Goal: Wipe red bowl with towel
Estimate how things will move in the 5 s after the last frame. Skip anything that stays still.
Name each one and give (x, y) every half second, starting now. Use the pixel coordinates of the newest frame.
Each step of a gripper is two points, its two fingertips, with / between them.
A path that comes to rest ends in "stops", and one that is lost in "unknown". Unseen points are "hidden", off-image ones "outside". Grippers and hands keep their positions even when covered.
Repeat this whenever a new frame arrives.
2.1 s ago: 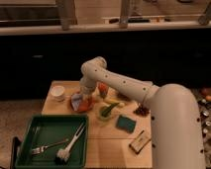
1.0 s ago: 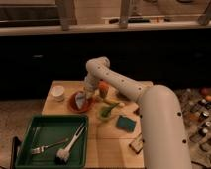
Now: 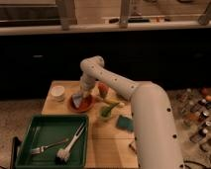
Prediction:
light blue towel: (77, 100) (73, 100) (73, 106) (76, 103) (80, 100) (76, 101) (73, 106) (76, 106) (81, 102) (78, 101) (72, 104)
robot's right gripper: (84, 98)/(83, 97) (78, 97)/(77, 96) (76, 104)/(75, 103) (84, 104)/(83, 103) (87, 98)/(86, 97) (79, 95)/(78, 94) (76, 102)/(74, 102) (83, 106)/(82, 105) (89, 100)/(88, 99) (83, 96)/(82, 96) (74, 100)/(73, 99)

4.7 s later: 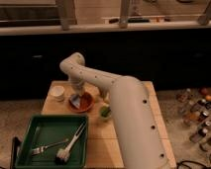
light blue towel: (75, 100) (70, 107) (81, 107) (84, 102) (79, 99) (77, 103) (82, 104) (84, 100) (80, 101) stops
robot's right gripper: (80, 97)/(79, 96) (73, 103)/(72, 102) (84, 104)/(83, 104) (92, 99)/(91, 99) (84, 95)/(83, 94) (79, 100)/(78, 99) (87, 102)/(86, 102) (89, 97)/(88, 96) (83, 97)/(82, 97) stops

